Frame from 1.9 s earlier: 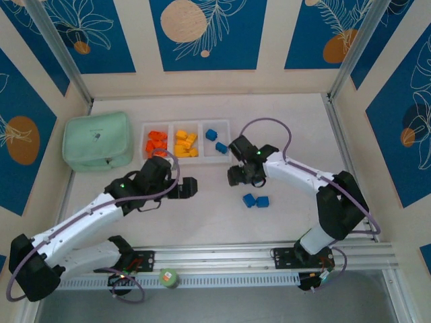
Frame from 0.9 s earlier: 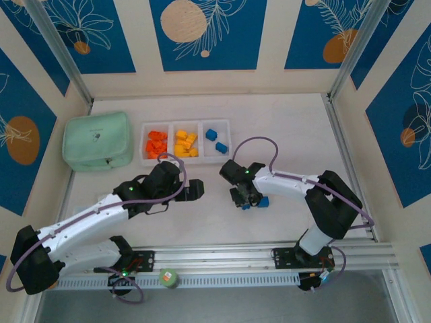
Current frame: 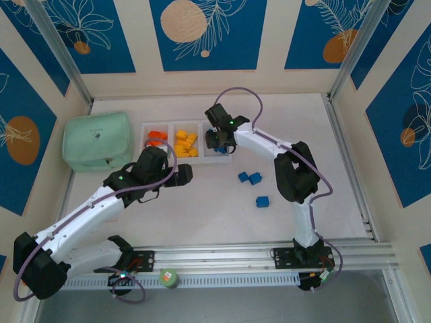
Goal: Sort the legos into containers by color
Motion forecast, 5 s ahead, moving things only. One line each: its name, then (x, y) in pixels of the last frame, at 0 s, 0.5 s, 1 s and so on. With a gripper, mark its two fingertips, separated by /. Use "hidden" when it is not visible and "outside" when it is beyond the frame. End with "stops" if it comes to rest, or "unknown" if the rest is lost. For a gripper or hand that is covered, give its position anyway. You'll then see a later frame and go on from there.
blue lego brick: (263, 201) (263, 201) (263, 201) (259, 202) hidden hidden (213, 143) stops
robot's left gripper: (164, 174)/(188, 171) (170, 175)/(193, 173) (189, 189)/(211, 189) (191, 190)/(213, 190) (185, 187)/(207, 188) (168, 173)/(191, 170) (169, 171)/(192, 168) (174, 176)/(196, 174) (184, 183)/(206, 181) stops
robot's right gripper: (212, 142)/(222, 140) (223, 148)/(239, 145) (253, 188)/(273, 189) (255, 200)/(267, 201) (239, 180)/(248, 179) (211, 138)/(220, 137) (212, 134)/(227, 132) (237, 157)/(258, 156) (250, 181)/(271, 182) (254, 179)/(269, 180) (254, 176)/(264, 176)

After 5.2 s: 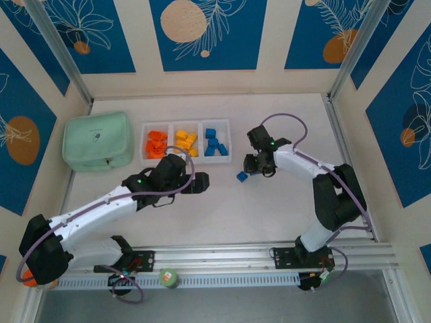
blue lego brick: (254, 170) hidden (219, 134) (222, 135) stops
blue lego brick: (242, 176) (242, 176) (242, 176) (242, 176) (242, 176) (242, 176) (243, 177) hidden hidden (215, 139) (215, 139)
robot's left gripper: (183, 181)/(205, 180) (167, 175)/(190, 173) (159, 173)/(183, 170) (160, 175)/(183, 173) (173, 185)/(195, 183) (178, 186)/(200, 184) (177, 186)/(199, 183) (166, 179)/(189, 176) (154, 174)/(177, 169) (149, 172)/(172, 165) (113, 170)/(138, 162)
robot's right gripper: (250, 169)/(260, 169) (221, 135)/(231, 134) (211, 129)/(225, 126) (225, 141)/(242, 138) (239, 177)/(257, 174) (239, 178)/(251, 176) (239, 176)/(245, 174) (219, 150)/(225, 148) (210, 131)/(216, 130) (208, 128)/(223, 124) (252, 142)/(276, 141)

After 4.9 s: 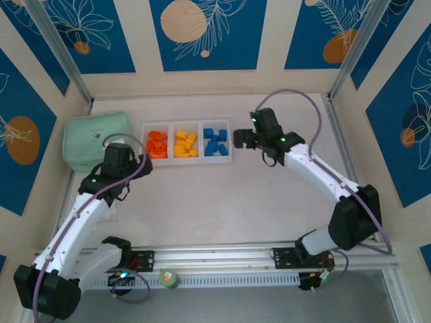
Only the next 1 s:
robot's left gripper: (119, 168)/(144, 160) (112, 172)/(137, 168) (127, 155)/(150, 156)
robot's right gripper: (240, 137)/(264, 135) (284, 152)/(307, 157) (273, 157)/(294, 157)

